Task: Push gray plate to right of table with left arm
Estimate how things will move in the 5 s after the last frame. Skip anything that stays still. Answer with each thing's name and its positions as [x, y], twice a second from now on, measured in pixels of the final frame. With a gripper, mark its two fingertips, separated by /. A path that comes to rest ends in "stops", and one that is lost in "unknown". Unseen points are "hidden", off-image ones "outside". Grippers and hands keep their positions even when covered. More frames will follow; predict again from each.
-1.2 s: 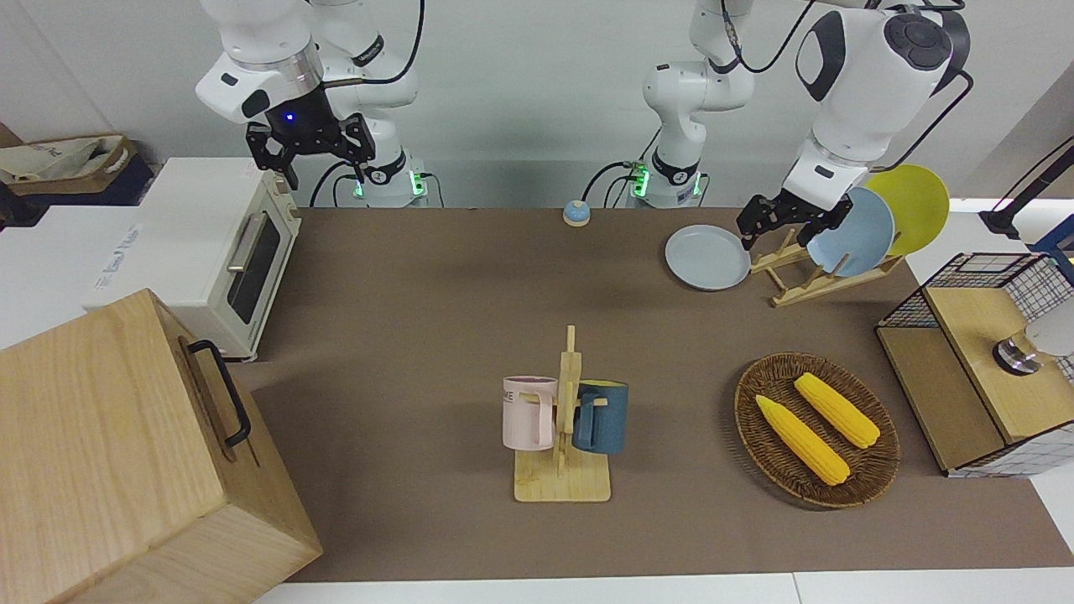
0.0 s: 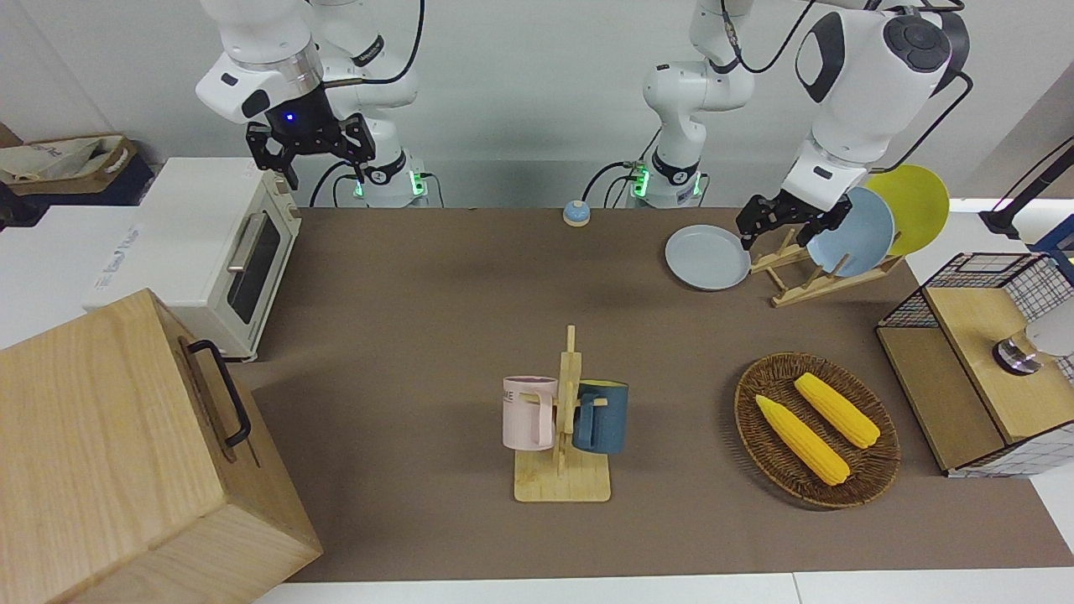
gray plate: [706, 257] [706, 257] [706, 257] [706, 257] [706, 257] [706, 257] [706, 257] [707, 266] [705, 270] [702, 272] [692, 276]
robot's left gripper: [747, 246]/[798, 243] [744, 232]/[795, 232] [748, 218]/[797, 222] [731, 240]/[777, 247] [729, 256]/[773, 265] [723, 272]/[765, 282] [725, 280]/[758, 289] [741, 285]/[745, 286] [742, 285]/[744, 285] [743, 284]/[745, 284] [731, 284]/[733, 284]

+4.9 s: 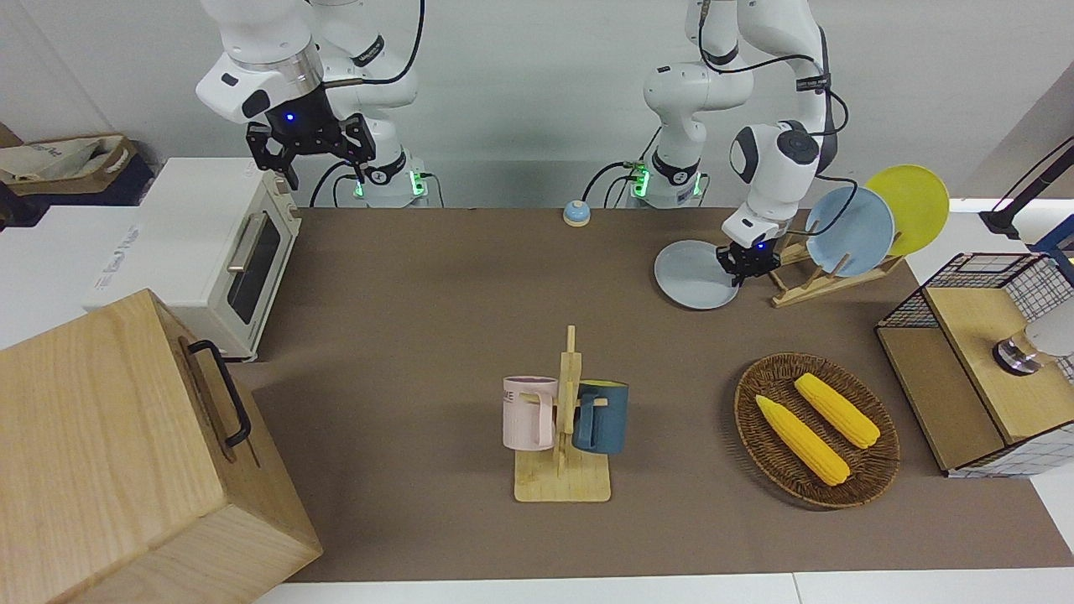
gray plate: [696, 275] [665, 281] [622, 287] [583, 288] [548, 292] [516, 294] [501, 294] stops
robot's left gripper: [734, 284]/[737, 284] [702, 287]/[704, 287] [657, 289]/[658, 289] [620, 287]/[621, 287] [586, 288]/[587, 288] [551, 287]/[552, 287] [539, 288]/[542, 288] [525, 289]/[556, 285] [559, 272]/[601, 268] [665, 233]/[714, 233] [734, 209]/[786, 210]

